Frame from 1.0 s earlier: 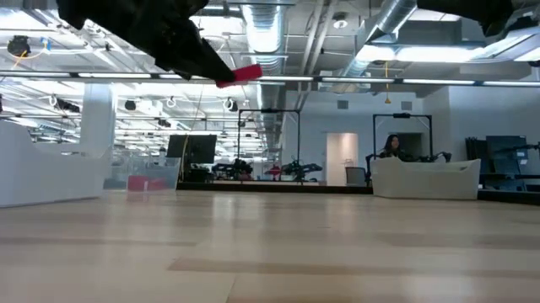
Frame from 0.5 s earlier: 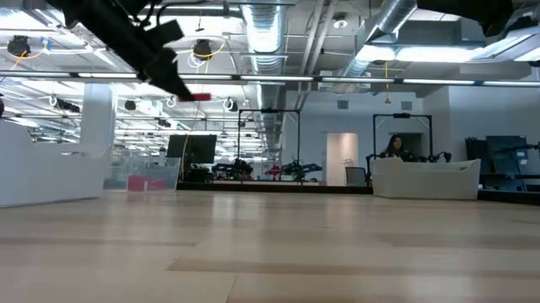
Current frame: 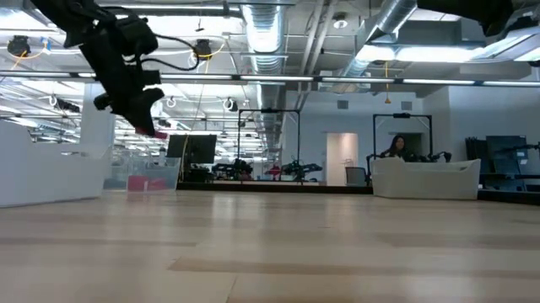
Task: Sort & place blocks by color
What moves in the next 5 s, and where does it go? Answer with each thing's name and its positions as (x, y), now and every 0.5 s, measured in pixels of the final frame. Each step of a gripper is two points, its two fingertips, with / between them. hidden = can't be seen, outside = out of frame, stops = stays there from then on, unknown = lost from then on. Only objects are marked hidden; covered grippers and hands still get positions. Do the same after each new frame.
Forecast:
red block: (151, 133) (139, 174) (138, 178) (136, 181) stops
robot's left gripper: (147, 133)/(152, 134) (140, 150)/(148, 151) (164, 118)/(172, 113) (171, 30)/(169, 21) outside outside outside (141, 6)/(141, 6) (142, 30)/(142, 30) (141, 37)/(141, 37) (141, 38)/(141, 38)
robot's right gripper: outside/(420, 5) outside/(420, 5) outside/(407, 15) outside/(370, 21) outside outside outside (437, 11)/(437, 11) (436, 30)/(436, 30) (426, 60)/(426, 60) (421, 82)/(421, 82)

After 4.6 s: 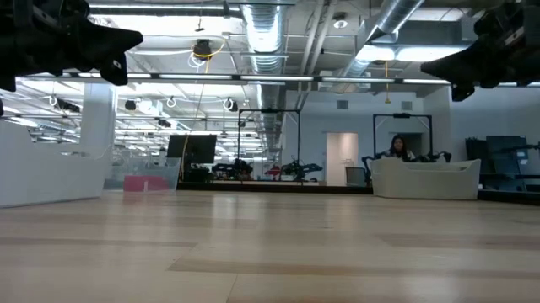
robot's left gripper: (141, 38)/(141, 38) (141, 38)/(141, 38) (140, 37)/(140, 37) (137, 36)/(137, 36) (134, 36)/(134, 36) (136, 57)/(136, 57) (145, 83)/(145, 83) (149, 88)/(149, 88) stops
robot's right gripper: (424, 65)/(424, 65) (421, 82)/(421, 82) (421, 68)/(421, 68) (418, 83)/(418, 83) stops

